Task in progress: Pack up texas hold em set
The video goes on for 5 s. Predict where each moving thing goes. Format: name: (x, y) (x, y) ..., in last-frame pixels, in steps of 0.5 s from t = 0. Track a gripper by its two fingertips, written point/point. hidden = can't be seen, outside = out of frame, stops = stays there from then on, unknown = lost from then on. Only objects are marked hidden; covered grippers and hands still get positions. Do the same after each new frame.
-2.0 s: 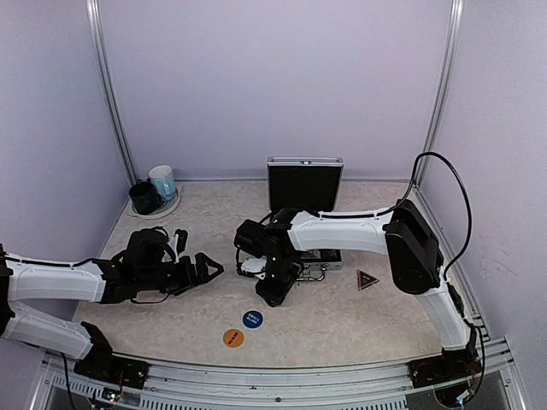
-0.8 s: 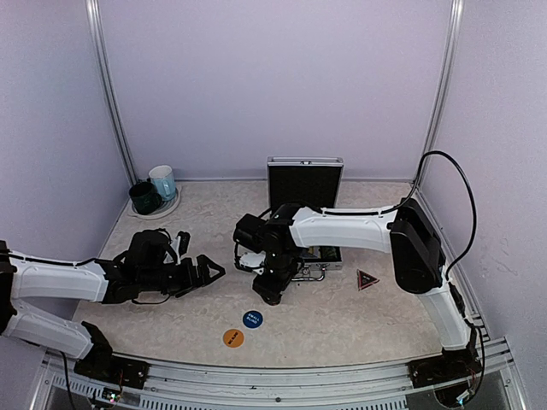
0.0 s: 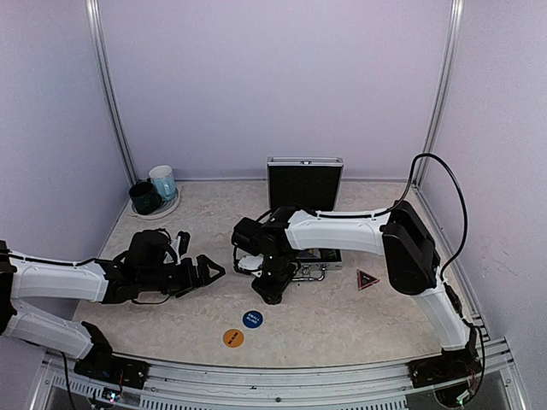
robot's left gripper: (202, 281)/(224, 271) (202, 281)/(224, 271) (202, 281)/(224, 271) (202, 281)/(224, 271) (201, 282)/(223, 272) (204, 285)/(224, 276) (224, 297)/(240, 292) (249, 298)/(260, 295) (259, 301)/(265, 299) (262, 300)/(268, 298) (264, 299)/(269, 298)
robot's right gripper: (269, 302)/(276, 293) (267, 300)/(274, 291) (269, 308)/(281, 291) (272, 305)/(280, 294) (267, 298)/(275, 288) (270, 298)/(278, 289) (278, 298)/(288, 294) (274, 296)/(284, 297) (269, 291)/(279, 294) (276, 290)/(286, 293) (272, 291)/(281, 294)

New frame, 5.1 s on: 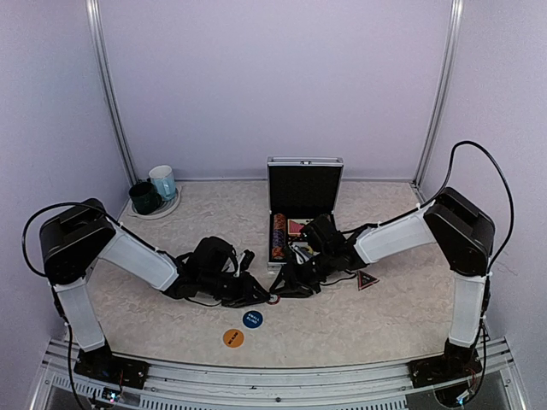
robot's left gripper: (264, 299)/(269, 298) (265, 299)/(269, 298) (265, 299)/(269, 297) (265, 299)/(271, 296) (264, 297)/(274, 293) (264, 296)/(276, 291) (264, 295)/(271, 292) (265, 295)/(274, 291) (265, 295)/(275, 290) (254, 293)/(273, 283) (220, 283)/(243, 272)
robot's right gripper: (271, 291)/(280, 295) (271, 288)/(279, 293) (266, 281)/(273, 287) (267, 286)/(274, 292) (275, 285)/(284, 291) (273, 285)/(283, 292) (273, 287)/(282, 293) (272, 285)/(280, 292) (268, 278)/(275, 287) (282, 279)/(293, 284) (273, 286)/(288, 280)

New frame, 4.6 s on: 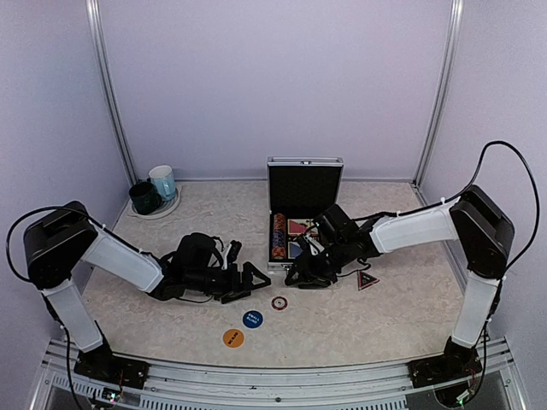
red poker chip: (279, 303) hidden hidden hidden hidden hidden hidden (261, 291) hidden hidden hidden
robot's left gripper: (249, 292)/(269, 282) (216, 280)/(239, 269) (198, 278)/(222, 266) (197, 278)/(222, 267) (197, 279)/(221, 267) (199, 284)/(223, 274) (215, 289)/(235, 278) (235, 286)/(247, 274) (230, 291)/(240, 279) (216, 290)/(227, 277) (215, 290)/(227, 277)
robot's right gripper: (286, 283)/(298, 286) (271, 288)/(286, 281) (274, 310)/(289, 296) (276, 313)/(288, 299) (276, 312)/(285, 302) (273, 306)/(281, 296) (265, 289)/(274, 279) (261, 286)/(271, 276) (253, 295)/(267, 280) (251, 305)/(266, 291) (256, 304)/(268, 292)

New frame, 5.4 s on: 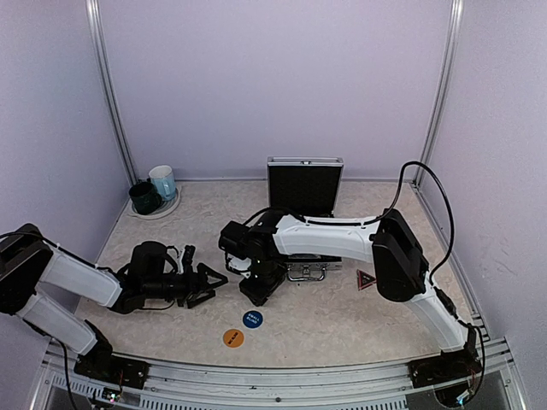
robot's left gripper: (214, 292)/(226, 279) (213, 292)/(226, 279) (221, 294)/(233, 282) (233, 295)/(242, 283) (226, 297)/(235, 285) (214, 296)/(225, 284) (211, 296)/(222, 285) (217, 296)/(228, 285) (220, 295)/(230, 283) (206, 287)/(220, 274) (197, 289)/(216, 275)
robot's right gripper: (257, 304)/(268, 292) (257, 304)/(266, 294) (257, 303)/(265, 292) (256, 301)/(265, 290) (254, 299)/(265, 287) (252, 301)/(264, 288) (256, 300)/(264, 291) (255, 297)/(263, 286) (251, 297)/(263, 282) (253, 301)/(263, 289) (255, 300)/(262, 291)

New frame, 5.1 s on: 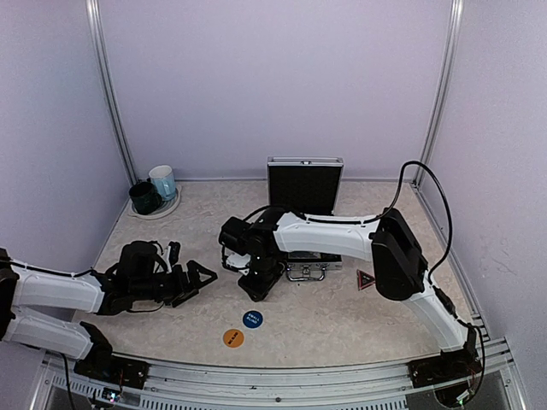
robot's left gripper: (197, 290)/(215, 275) (198, 294)/(217, 280) (200, 292)/(221, 279) (199, 290)/(219, 277) (201, 290)/(221, 277) (210, 289)/(226, 277) (225, 289)/(235, 277) (225, 293)/(235, 280) (217, 289)/(228, 276) (214, 289)/(226, 277) (219, 296)/(230, 284)
robot's right gripper: (256, 300)/(264, 291) (269, 286)/(279, 276) (257, 306)/(272, 288) (261, 304)/(270, 293) (261, 300)/(269, 290) (255, 287)/(264, 277) (255, 285)/(264, 275) (251, 295)/(267, 277) (253, 302)/(266, 288) (256, 300)/(264, 291) (256, 296)/(264, 287)

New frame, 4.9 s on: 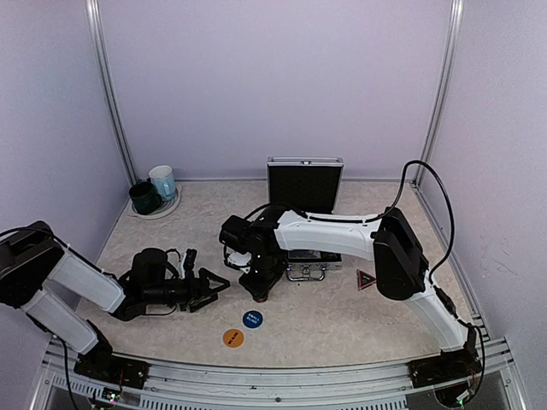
red poker chip: (261, 296) (261, 296) hidden hidden hidden hidden hidden hidden (294, 315) stops
robot's left gripper: (217, 295)/(229, 283) (222, 296)/(234, 284) (222, 293)/(233, 282) (220, 292)/(231, 281) (222, 297)/(234, 285) (222, 296)/(234, 285) (221, 295)/(233, 283) (222, 297)/(234, 285) (252, 296)/(265, 286) (262, 296)/(274, 286) (262, 298)/(275, 288)
robot's right gripper: (256, 298)/(264, 289) (256, 299)/(269, 284) (257, 305)/(270, 290) (260, 301)/(268, 292) (258, 298)/(266, 290) (255, 301)/(267, 287) (257, 301)/(266, 290) (273, 309)/(281, 300) (294, 313)/(302, 305) (289, 313)/(305, 296) (290, 322)/(306, 305)

